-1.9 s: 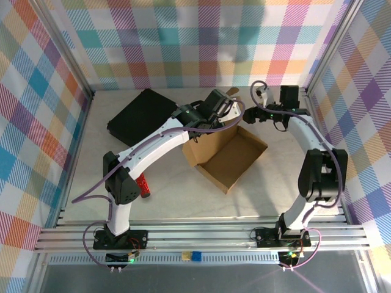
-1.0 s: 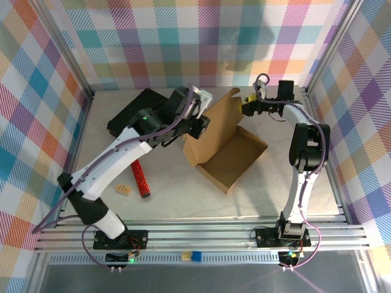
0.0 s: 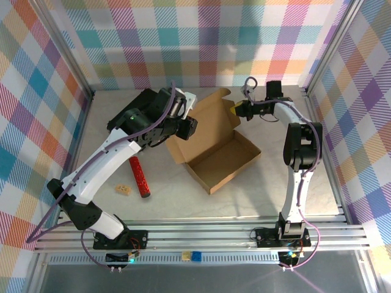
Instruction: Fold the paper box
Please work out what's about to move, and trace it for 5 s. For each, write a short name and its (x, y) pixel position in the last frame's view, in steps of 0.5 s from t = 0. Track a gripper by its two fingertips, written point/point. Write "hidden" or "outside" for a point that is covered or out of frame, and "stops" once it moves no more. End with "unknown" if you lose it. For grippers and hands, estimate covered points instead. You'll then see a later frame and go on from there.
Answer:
brown cardboard box: (213, 143) (213, 149) (218, 146) (220, 143) (220, 138) (216, 128) (220, 126) (223, 130) (226, 134) (233, 139) (236, 141)
robot's left gripper: (186, 121)/(193, 124) (166, 122)/(174, 123) (161, 150)/(175, 149) (174, 149)/(182, 148) (179, 134)/(180, 134) (180, 115)/(180, 115) (186, 113)/(186, 113) (193, 115)/(193, 115) (194, 120)/(194, 120) (205, 124)/(205, 124) (206, 124)/(206, 124)
robot's right gripper: (230, 110)/(230, 110) (233, 115)/(233, 115) (237, 115)/(237, 115) (238, 114)/(238, 114) (239, 111)/(239, 111) (241, 104)/(241, 104) (244, 107)/(244, 107) (245, 117)/(248, 117) (243, 123)/(252, 124) (234, 133)/(245, 135) (244, 114)/(257, 117)

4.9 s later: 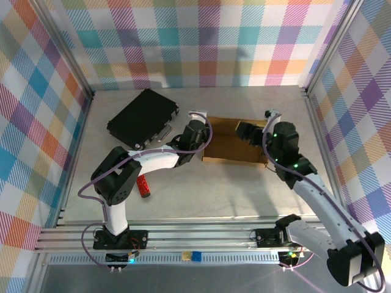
brown cardboard box: (236, 141) (236, 142) (236, 142) (236, 143) (235, 145) (236, 144) (234, 145) (234, 146) (233, 148) stops
robot's left gripper: (206, 124)/(206, 124) (206, 124)/(206, 124) (206, 125)/(206, 125) (206, 126)/(207, 126) (205, 129)/(206, 129) (201, 149)/(207, 149) (189, 155)/(198, 152) (194, 130)/(201, 127) (198, 153)/(205, 151) (196, 151)/(204, 149) (198, 141)/(205, 140)
robot's right gripper: (240, 123)/(252, 126) (262, 98)/(274, 106) (277, 107)/(284, 120) (266, 123)/(271, 133) (265, 133)/(269, 140) (266, 143)/(269, 148) (266, 143)/(269, 147) (265, 142)/(269, 146) (264, 148)/(268, 152) (263, 151)/(268, 156) (264, 151)/(270, 155)

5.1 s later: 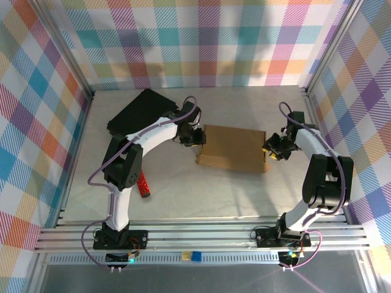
brown cardboard box: (233, 149) (233, 149) (234, 149) (233, 149) (231, 149) (231, 148) (233, 145) (232, 142) (233, 140) (232, 138) (230, 135)
robot's left gripper: (197, 144)/(203, 143) (197, 146)/(203, 145) (201, 143)/(204, 142) (201, 142)/(201, 142) (197, 149)/(197, 149) (198, 152)/(198, 152) (201, 150)/(201, 150) (203, 149)/(203, 149) (203, 146)/(203, 146) stops
robot's right gripper: (264, 150)/(270, 155) (264, 151)/(270, 155) (264, 151)/(269, 155) (264, 151)/(268, 154) (267, 139)/(275, 150) (252, 153)/(259, 172) (245, 147)/(249, 164) (241, 140)/(245, 155) (246, 138)/(249, 154) (247, 138)/(247, 152) (245, 132)/(244, 140)

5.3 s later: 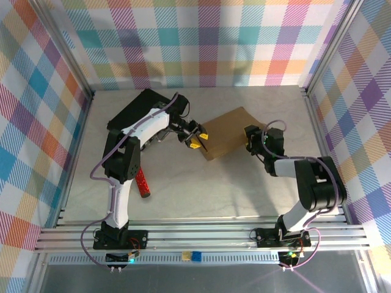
robot's left gripper: (200, 145)/(206, 139) (196, 140)/(204, 133) (192, 149)/(200, 143) (197, 150)/(203, 145) (198, 148)/(202, 145) (196, 146)/(199, 142) (195, 147)/(198, 144) (196, 149)/(199, 146) (200, 148)/(200, 148) (203, 146)/(203, 146) (204, 146)/(204, 146)
robot's right gripper: (245, 129)/(245, 136) (244, 138)/(245, 143) (243, 141)/(244, 145) (242, 141)/(243, 142) (242, 141)/(243, 143) (242, 140)/(243, 142) (242, 140)/(242, 142) (242, 140)/(242, 142) (241, 137)/(245, 152) (242, 123)/(246, 139) (240, 120)/(244, 132)

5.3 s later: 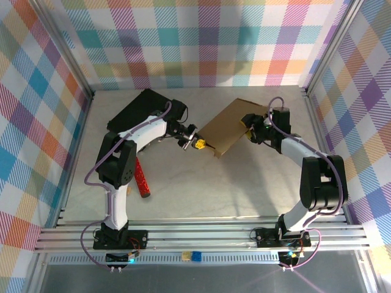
brown cardboard box: (232, 126) (235, 129) (239, 146) (243, 159) (245, 157) (246, 156) (245, 154) (244, 152) (241, 156) (230, 159) (221, 159)
robot's left gripper: (204, 146)/(204, 146) (199, 145)/(205, 136) (205, 126)/(216, 125) (219, 143)/(229, 154) (232, 145)/(240, 158) (229, 145)/(235, 153) (228, 145)/(230, 149) (224, 142)/(225, 144) (217, 144)/(217, 145) (206, 146)/(206, 146) (197, 145)/(197, 145)
robot's right gripper: (240, 121)/(244, 131) (244, 125)/(248, 133) (254, 134)/(259, 142) (258, 144)/(263, 153) (256, 143)/(263, 152) (254, 141)/(262, 151) (250, 134)/(259, 146) (244, 117)/(257, 131) (261, 103)/(273, 108) (255, 122)/(264, 119) (252, 131)/(257, 127)

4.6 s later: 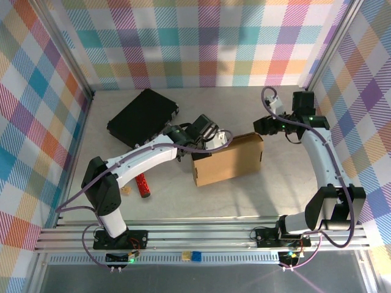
brown cardboard box: (227, 160) (219, 159) (218, 161) (217, 161) (216, 161) (216, 161) (217, 161) (218, 162) (219, 165) (217, 165) (214, 162)
robot's left gripper: (204, 145)/(204, 145) (196, 145)/(196, 146) (194, 147)/(194, 148) (193, 147)/(194, 148) (192, 147)/(193, 148) (193, 147)/(193, 148) (193, 147)/(193, 147) (193, 142)/(195, 149) (196, 138)/(202, 145) (223, 195)/(227, 204) (215, 178)/(220, 187)
robot's right gripper: (254, 124)/(262, 120) (252, 132)/(257, 127) (253, 135)/(257, 131) (250, 137)/(254, 133) (248, 137)/(252, 132) (249, 135)/(253, 131) (249, 134)/(249, 133) (247, 135)/(247, 135) stops

